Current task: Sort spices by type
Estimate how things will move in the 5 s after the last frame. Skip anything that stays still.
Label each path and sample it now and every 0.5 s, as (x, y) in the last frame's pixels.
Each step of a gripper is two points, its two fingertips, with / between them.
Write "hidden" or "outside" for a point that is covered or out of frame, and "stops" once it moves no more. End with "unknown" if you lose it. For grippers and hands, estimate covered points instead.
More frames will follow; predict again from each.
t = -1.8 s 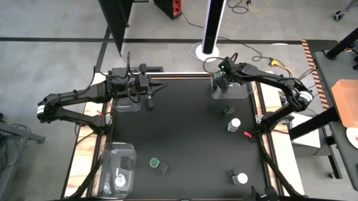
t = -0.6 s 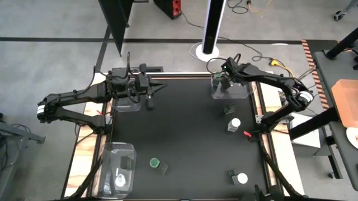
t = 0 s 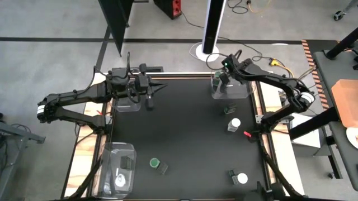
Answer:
left gripper: (167, 84)/(167, 85) (167, 84)/(167, 85) (167, 84)/(167, 85) (167, 84)/(167, 85) (167, 84)/(167, 85) (167, 84)/(167, 85) (167, 84)/(167, 85) (168, 84)/(168, 85) (170, 85)/(170, 86) (171, 85)/(171, 86) (170, 92)/(170, 93)
right gripper: (219, 82)/(226, 85) (219, 80)/(227, 84) (222, 79)/(230, 83) (224, 77)/(233, 81) (225, 77)/(234, 81) (225, 77)/(233, 81) (224, 77)/(233, 81) (224, 76)/(233, 81) (224, 76)/(234, 81) (223, 77)/(233, 83) (220, 82)/(227, 89)

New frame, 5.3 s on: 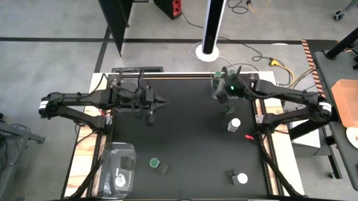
left gripper: (169, 102)/(169, 103) (165, 119)/(165, 121) (166, 130)/(166, 131) (168, 138)/(168, 139) (163, 163)/(163, 164) (163, 169)/(165, 171) (164, 165)/(169, 168) (162, 163)/(169, 168) (159, 161)/(168, 169) stops
right gripper: (216, 89)/(220, 97) (216, 108)/(218, 112) (216, 121)/(216, 123) (196, 135)/(196, 136) (196, 141)/(196, 146) (198, 149)/(199, 152) (204, 149)/(204, 151) (207, 147)/(207, 148) stops

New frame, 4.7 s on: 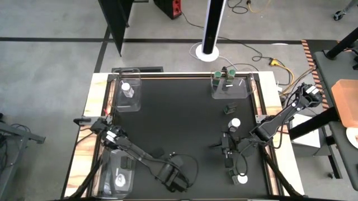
left gripper: (158, 162)/(168, 169) (158, 162)/(167, 169) (157, 164)/(167, 167) (153, 172)/(164, 177) (151, 177)/(162, 183) (151, 174)/(163, 181) (154, 167)/(164, 173) (155, 167)/(165, 172) (156, 167)/(166, 172) stops

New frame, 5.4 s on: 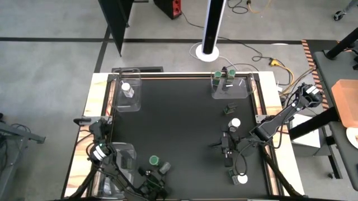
dark green spice jar: (164, 169) (163, 177) (158, 182) (134, 170) (122, 163) (126, 153) (130, 142) (126, 143) (118, 148) (114, 160) (122, 162)
left gripper: (159, 168)/(166, 173) (159, 175)/(165, 181) (155, 179)/(159, 186) (131, 167)/(135, 174) (120, 159)/(123, 167) (124, 150)/(127, 157) (128, 139)/(130, 146) (126, 139)/(126, 147) (119, 144)/(118, 152) (115, 157)/(113, 164) (121, 159)/(121, 166)
right gripper: (208, 145)/(208, 146) (208, 145)/(208, 146) (208, 145)/(208, 146) (205, 140)/(205, 141) (202, 131)/(202, 133) (200, 128)/(200, 129) (197, 130)/(197, 131) (183, 135)/(183, 138) (161, 136)/(160, 146) (151, 141)/(149, 156) (147, 146)/(147, 161)

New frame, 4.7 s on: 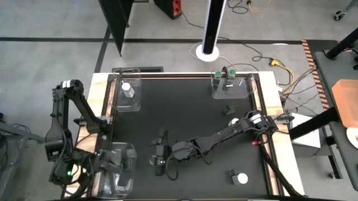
dark green spice jar: (115, 166) (125, 160) (129, 154) (132, 151) (133, 149) (136, 146) (135, 145) (135, 145) (123, 159) (116, 169) (115, 171)
left gripper: (116, 162)/(113, 169) (124, 156)/(124, 164) (126, 151)/(128, 158) (128, 148)/(130, 155) (129, 146)/(131, 154) (129, 141)/(131, 154) (127, 139)/(129, 155) (128, 141)/(130, 152) (122, 155)/(121, 164) (117, 165)/(116, 173) (116, 168)/(115, 175)
right gripper: (149, 144)/(148, 159) (146, 147)/(147, 161) (145, 147)/(146, 161) (140, 144)/(141, 157) (138, 142)/(139, 153) (138, 141)/(138, 149) (137, 141)/(138, 149) (138, 140)/(138, 150) (146, 136)/(147, 141) (151, 138)/(151, 140) (151, 138)/(151, 140)

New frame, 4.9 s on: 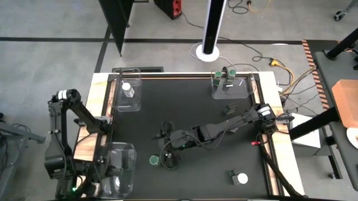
dark green spice jar: (115, 171) (116, 169) (118, 161) (117, 157) (115, 156) (113, 160) (108, 161) (107, 153) (113, 151) (117, 149) (121, 146)
left gripper: (116, 168)/(115, 175) (117, 166)/(116, 173) (118, 157)/(119, 165) (117, 154)/(118, 161) (116, 153)/(117, 160) (114, 157)/(114, 164) (109, 157)/(110, 164) (106, 150)/(108, 157) (111, 148)/(114, 155) (115, 147)/(118, 153) (120, 143)/(122, 150)

